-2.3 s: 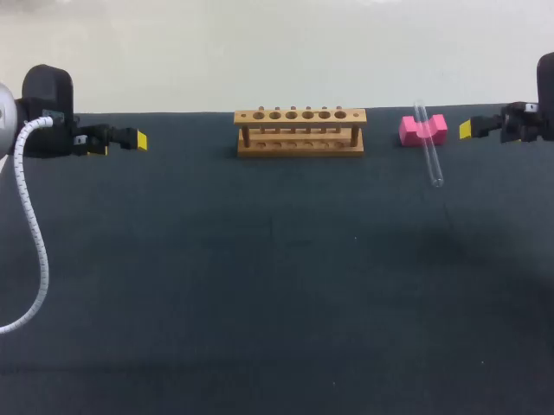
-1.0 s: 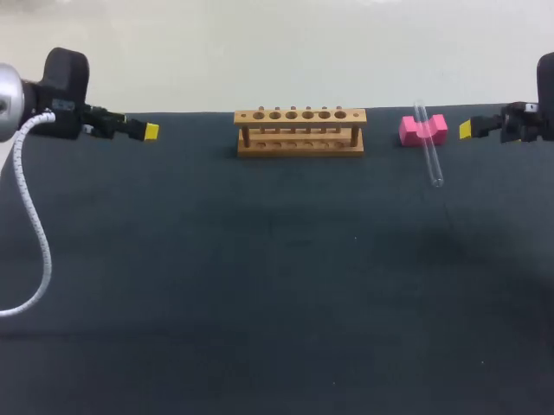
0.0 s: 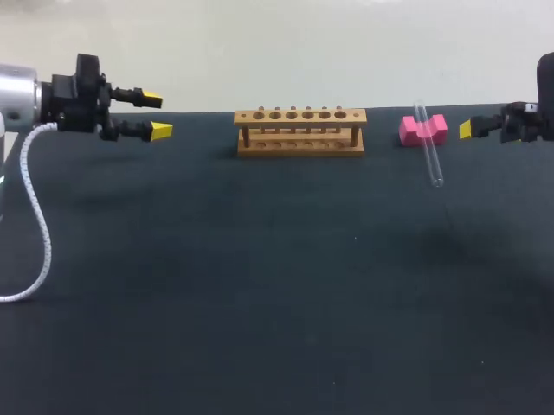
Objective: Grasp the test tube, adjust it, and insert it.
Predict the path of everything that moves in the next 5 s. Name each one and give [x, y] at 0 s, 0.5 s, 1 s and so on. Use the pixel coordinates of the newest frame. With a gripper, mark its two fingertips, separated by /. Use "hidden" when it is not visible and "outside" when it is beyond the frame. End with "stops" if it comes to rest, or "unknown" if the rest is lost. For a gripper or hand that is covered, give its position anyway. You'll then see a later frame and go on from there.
robot's left gripper: [160, 104]/[169, 131] [179, 106]/[184, 132] [185, 107]/[188, 133] stops
robot's right gripper: [463, 135]/[502, 139] [463, 135]/[502, 139] [463, 135]/[502, 139] [463, 135]/[502, 139] [463, 135]/[502, 139] [458, 128]/[498, 128] [440, 117]/[485, 113] [434, 116]/[481, 109] [436, 118]/[483, 111] [414, 115]/[465, 112] [415, 125]/[467, 119]

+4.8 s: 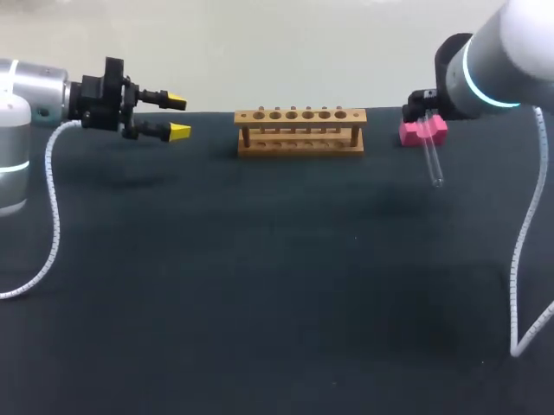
robot's right gripper: [414, 120]/[465, 116] [419, 131]/[471, 122] [422, 132]/[474, 123] [417, 140]/[468, 134] [414, 145]/[461, 139] [405, 147]/[451, 142] [403, 149]/[448, 146] [404, 151]/[449, 148] [404, 152]/[449, 148] [406, 152]/[451, 149] [412, 152]/[443, 150]

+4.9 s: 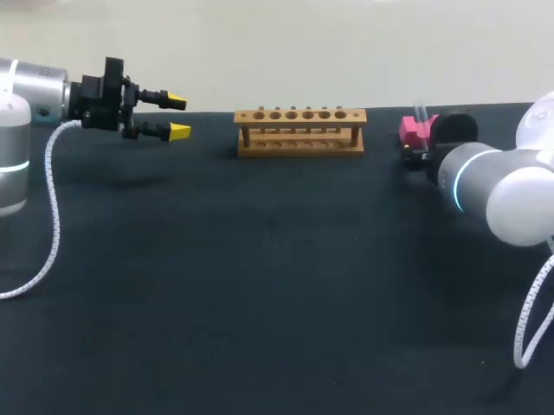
clear glass test tube: [428, 144] [428, 143] [428, 143] [428, 137] [428, 128] [426, 124] [425, 124] [408, 121] [373, 126] [344, 121] [332, 122]
robot's right gripper: [409, 152]/[446, 150] [419, 152]/[435, 151] [422, 152]/[433, 152] [429, 144]/[439, 144] [427, 134]/[438, 134] [417, 131]/[428, 131] [420, 130]/[431, 130] [405, 126]/[416, 127] [368, 131]/[379, 132] [340, 129]/[350, 130] [326, 131]/[337, 132]

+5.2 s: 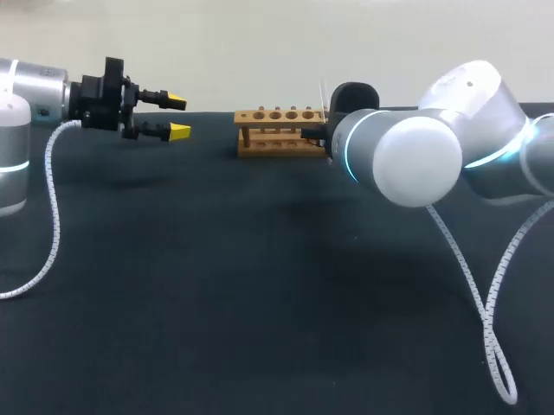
clear glass test tube: [327, 123] [325, 122] [324, 123] [324, 124] [325, 123] [329, 120] [341, 116] [351, 112] stops
robot's right gripper: [324, 132]/[334, 133] [320, 133]/[330, 134] [317, 138]/[328, 138] [317, 140]/[328, 141] [317, 142]/[327, 143] [318, 137]/[328, 139] [329, 130]/[340, 132] [341, 129]/[353, 131] stops

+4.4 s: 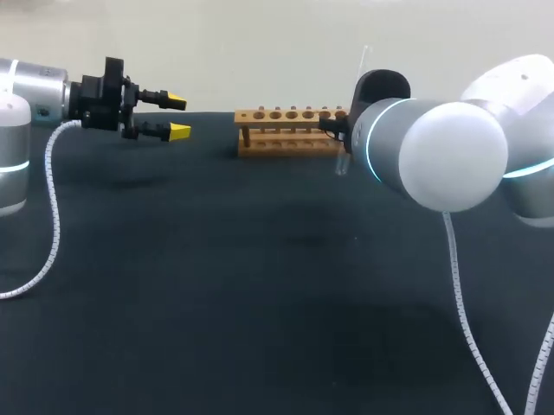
robot's right gripper: [345, 128]/[356, 130] [345, 128]/[356, 130] [345, 128]/[356, 130] [345, 122]/[357, 124] [343, 118]/[354, 121] [347, 115]/[358, 118] [352, 118]/[364, 121] stops

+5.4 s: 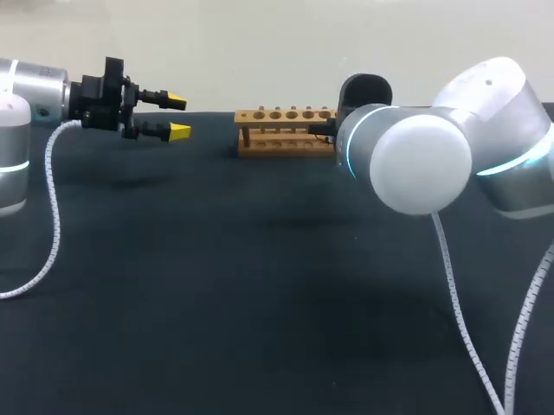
clear glass test tube: [348, 113] [332, 122] [334, 122] [334, 123] [333, 125] [332, 126] [333, 124] [335, 111] [342, 105] [346, 105] [347, 105]
robot's right gripper: [337, 127]/[348, 128] [328, 135]/[339, 135] [331, 137]/[342, 136] [329, 139]/[340, 139] [328, 140]/[339, 140] [326, 144]/[336, 144] [328, 141]/[338, 142] [328, 129]/[339, 131] [333, 122]/[345, 124] [338, 122]/[350, 124] [338, 122]/[350, 124]

